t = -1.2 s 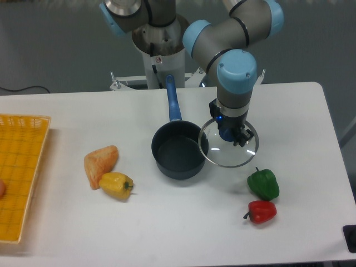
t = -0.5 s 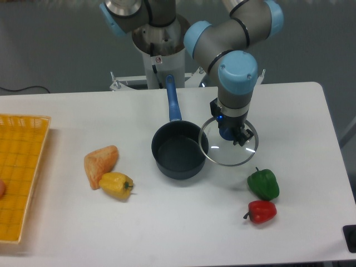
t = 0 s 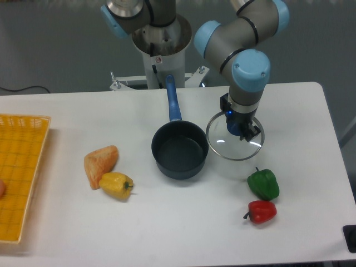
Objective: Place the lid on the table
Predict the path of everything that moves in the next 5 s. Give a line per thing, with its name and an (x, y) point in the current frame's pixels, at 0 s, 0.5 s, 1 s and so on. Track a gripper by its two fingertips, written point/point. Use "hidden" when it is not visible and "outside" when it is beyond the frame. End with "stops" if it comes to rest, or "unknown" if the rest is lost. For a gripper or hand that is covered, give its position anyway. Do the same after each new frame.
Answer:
glass lid with blue knob: (235, 136) (237, 137) (241, 137) (246, 135) (248, 136) (248, 138) (247, 140) stops
gripper: (242, 136)/(232, 123) (241, 139)/(232, 126) (249, 138)/(240, 125) (251, 138)/(242, 125) (255, 136)/(245, 123) (255, 140)/(245, 127) (252, 141)/(243, 128) stops

